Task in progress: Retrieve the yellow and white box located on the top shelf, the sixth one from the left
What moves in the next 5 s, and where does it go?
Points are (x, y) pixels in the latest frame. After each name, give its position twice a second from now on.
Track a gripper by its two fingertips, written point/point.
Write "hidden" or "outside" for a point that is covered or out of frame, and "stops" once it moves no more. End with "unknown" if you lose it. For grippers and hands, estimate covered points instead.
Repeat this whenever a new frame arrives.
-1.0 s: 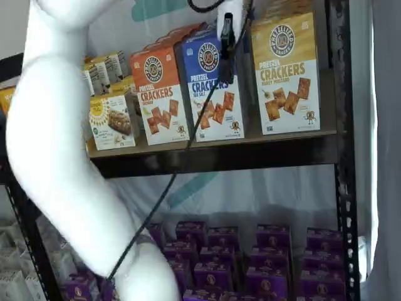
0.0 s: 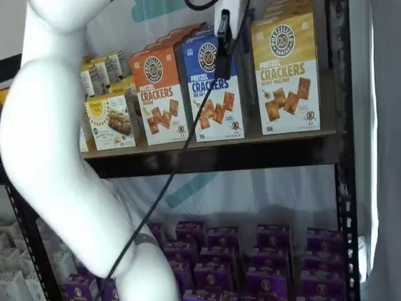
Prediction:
gripper: (223, 75)/(232, 54) (232, 53)/(241, 23) (249, 38)/(256, 3) (261, 40)/(265, 6) (268, 41)/(271, 11) (274, 45)/(276, 20) (272, 43)/(274, 25) (270, 45)/(272, 28) (270, 44)/(272, 30) (271, 42)/(272, 30) (268, 40)/(270, 28)

